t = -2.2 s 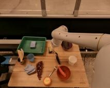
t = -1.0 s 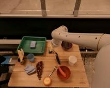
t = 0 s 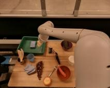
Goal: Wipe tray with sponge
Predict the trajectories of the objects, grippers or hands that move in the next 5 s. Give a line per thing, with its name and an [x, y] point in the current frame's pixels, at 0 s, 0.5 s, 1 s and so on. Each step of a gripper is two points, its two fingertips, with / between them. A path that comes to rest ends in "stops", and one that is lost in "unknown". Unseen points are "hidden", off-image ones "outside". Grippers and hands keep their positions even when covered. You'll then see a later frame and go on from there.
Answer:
robot's right gripper: [39, 46]/[46, 41] [32, 42]/[38, 36] [32, 42]/[38, 36] [30, 46]/[37, 41] [30, 46]/[36, 42] [30, 46]/[37, 41] [31, 48]/[37, 43] [33, 48]/[39, 44] [34, 46]/[40, 42] [32, 46]/[38, 43] [32, 47]/[36, 44]

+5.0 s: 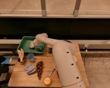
blue sponge: [32, 45] [34, 44] [35, 44] [36, 44] [33, 43] [33, 45] [35, 47] [36, 45] [35, 44] [30, 46] [31, 47]
robot's right gripper: [32, 47]/[36, 44] [34, 45]/[35, 45] [37, 45]/[38, 45] [39, 44]/[39, 43] [36, 42]/[36, 41] [34, 44]/[35, 44] [39, 46]/[40, 46] [39, 44]/[40, 44] [38, 42]/[39, 41] [33, 44]/[33, 44] [35, 45]/[35, 45]

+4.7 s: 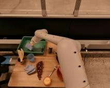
blue sponge: [29, 46] [33, 47] [35, 46] [34, 44] [28, 45] [29, 47] [33, 46] [34, 44] [29, 44] [31, 47] [33, 47]
robot's right gripper: [32, 44]/[33, 44] [37, 45]/[38, 45] [39, 44]/[39, 44] [36, 42]/[37, 42] [31, 43]/[32, 42] [32, 45]/[33, 44] [36, 44]/[37, 44] [37, 41]/[37, 41] [30, 43]/[31, 42] [30, 46]/[31, 45] [37, 44]/[37, 44]

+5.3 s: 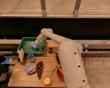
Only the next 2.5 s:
blue sponge: [34, 45] [30, 45] [29, 45] [32, 45] [32, 44] [28, 45]
robot's right gripper: [37, 43]/[37, 43] [32, 42]/[33, 42] [31, 43]/[31, 43] [36, 43]/[36, 42] [35, 41]/[35, 41] [30, 43]/[31, 42]

